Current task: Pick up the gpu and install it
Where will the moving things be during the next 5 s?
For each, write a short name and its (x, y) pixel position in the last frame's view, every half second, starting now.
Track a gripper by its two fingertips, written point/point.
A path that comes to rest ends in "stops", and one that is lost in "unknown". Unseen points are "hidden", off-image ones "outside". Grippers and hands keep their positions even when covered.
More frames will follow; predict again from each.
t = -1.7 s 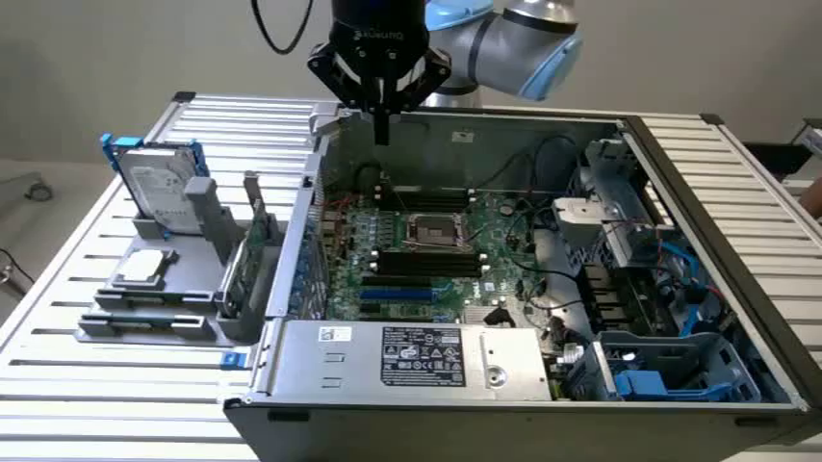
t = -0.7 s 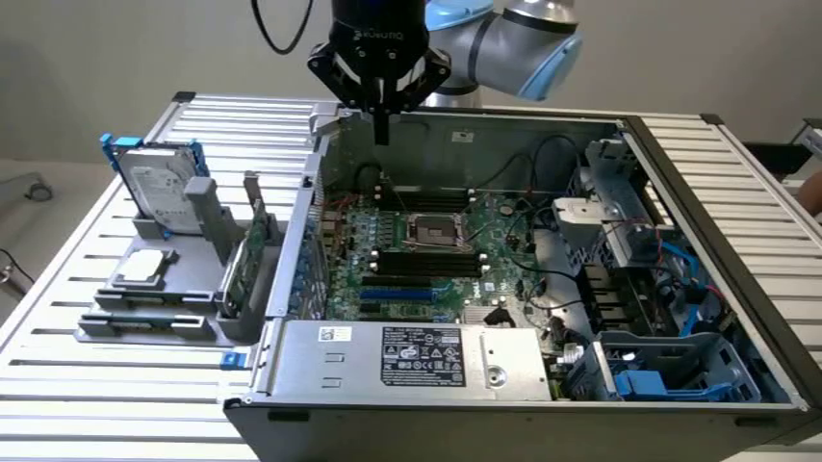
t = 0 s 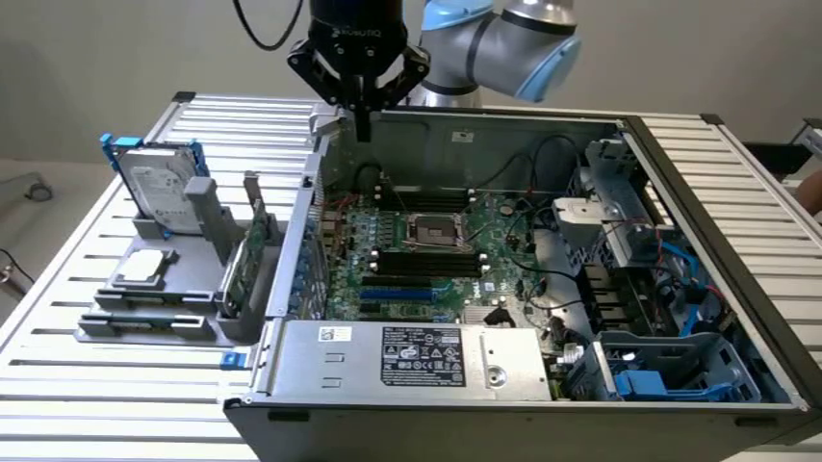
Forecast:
gripper: (364, 136)/(363, 136) (342, 135)/(342, 135) (320, 138)/(320, 138) (299, 141)/(299, 141) (278, 145)/(277, 145) (258, 149)/(257, 149) (247, 153)/(247, 153) (241, 157)/(241, 157) (237, 160)/(237, 160) stops

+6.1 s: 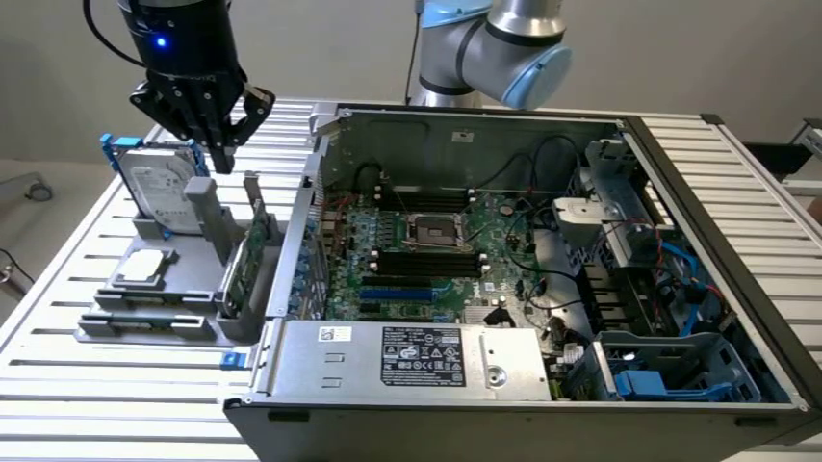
gripper: (227, 169)/(226, 169) (227, 169)/(226, 169) (227, 169)/(226, 169) (228, 169)/(225, 169) (239, 170)/(214, 168) (240, 173)/(209, 171) (236, 181)/(205, 179) (234, 188)/(204, 186) (233, 197)/(202, 194) (234, 205)/(203, 203) (235, 212)/(205, 210)

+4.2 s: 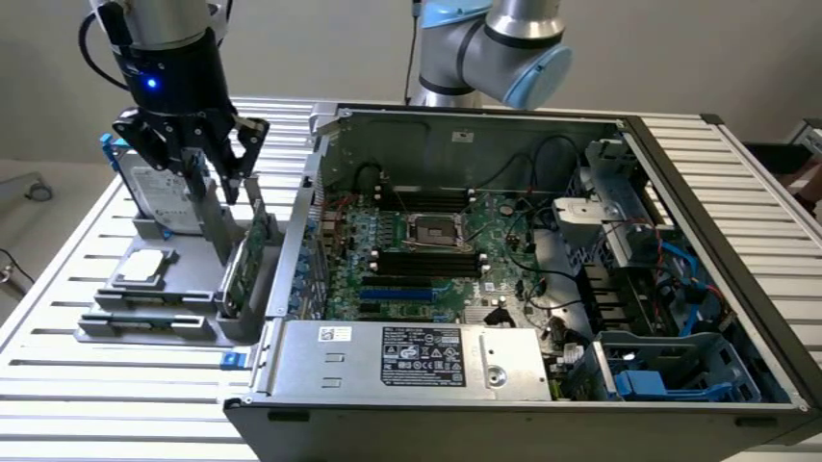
gripper: (233, 200)/(202, 198) (234, 208)/(204, 206) (236, 214)/(206, 213) (238, 221)/(209, 219) (241, 227)/(212, 225) (244, 233)/(215, 231) (246, 238)/(218, 237) (248, 243)/(220, 242) (250, 248)/(222, 247) (252, 254)/(225, 252) (255, 256)/(227, 255)

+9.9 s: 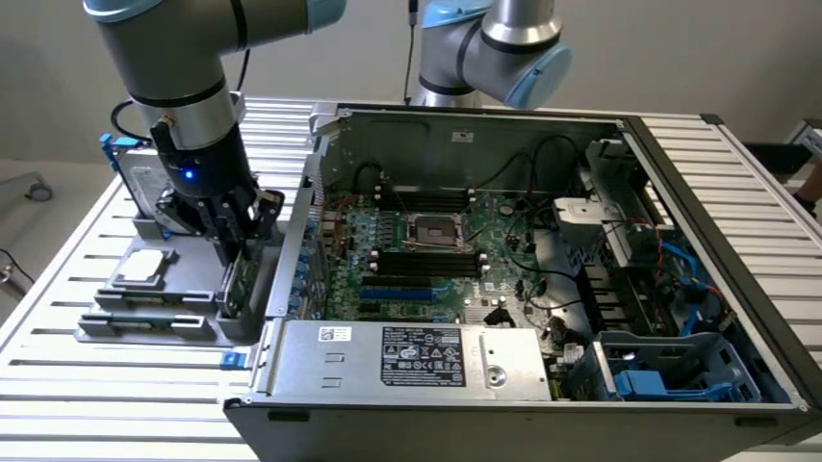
green graphics card: (245, 262) (245, 262) (244, 260) (240, 257) (235, 245) (230, 232) (226, 218) (221, 204) (218, 189) (227, 173) (244, 160)
gripper: (248, 254)/(235, 254) (248, 254)/(235, 254) (248, 254)/(235, 254) (245, 246)/(232, 245) (241, 233)/(227, 233) (236, 219)/(221, 219) (231, 205)/(215, 204) (225, 189)/(210, 188) (223, 172)/(207, 172) (231, 154)/(215, 154) (250, 138)/(232, 138)

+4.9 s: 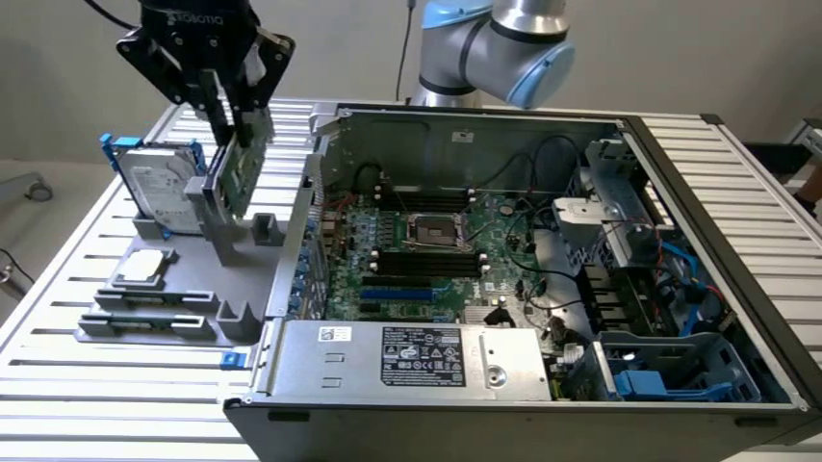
green graphics card: (240, 162) (259, 153) (280, 149) (302, 154) (326, 158) (352, 162) (379, 168) (405, 174) (425, 178) (439, 181) (439, 181)
gripper: (246, 141)/(228, 140) (266, 128)/(248, 128) (289, 125)/(270, 124) (313, 129)/(295, 128) (339, 132)/(320, 131) (365, 135)/(346, 134) (390, 141)/(372, 141) (415, 149)/(397, 149) (438, 156)/(421, 155) (445, 156)/(428, 156) (445, 156)/(428, 156)

